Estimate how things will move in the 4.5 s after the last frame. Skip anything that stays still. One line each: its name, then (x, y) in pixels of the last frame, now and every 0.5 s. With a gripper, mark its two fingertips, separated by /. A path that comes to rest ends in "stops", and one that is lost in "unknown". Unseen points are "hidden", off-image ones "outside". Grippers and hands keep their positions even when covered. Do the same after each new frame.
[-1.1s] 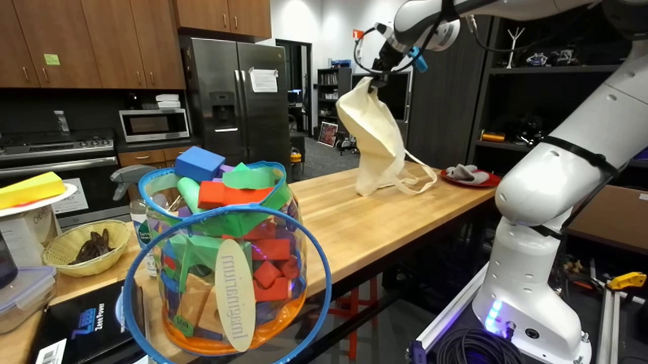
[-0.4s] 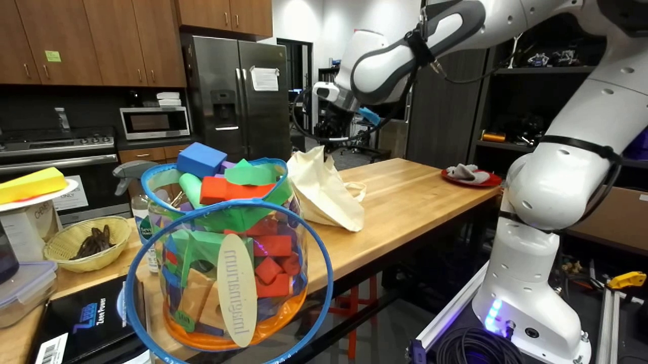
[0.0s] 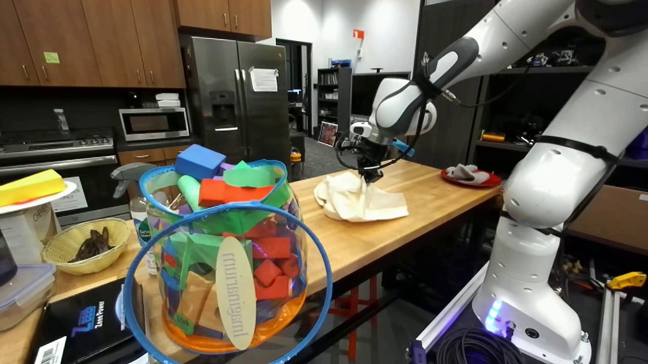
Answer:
cream canvas tote bag: (357, 199) (381, 192) (399, 187) (398, 171) (360, 171) (322, 171) (303, 179) (316, 193) (334, 194) (340, 194)
gripper: (361, 190)/(361, 191) (399, 188)/(399, 189) (422, 182)/(422, 182) (399, 139)/(399, 139) (357, 115)/(357, 115) (311, 117)/(312, 118) (287, 154)/(287, 155) (323, 184)/(324, 184) (371, 195)/(372, 197) (371, 194)/(373, 197)

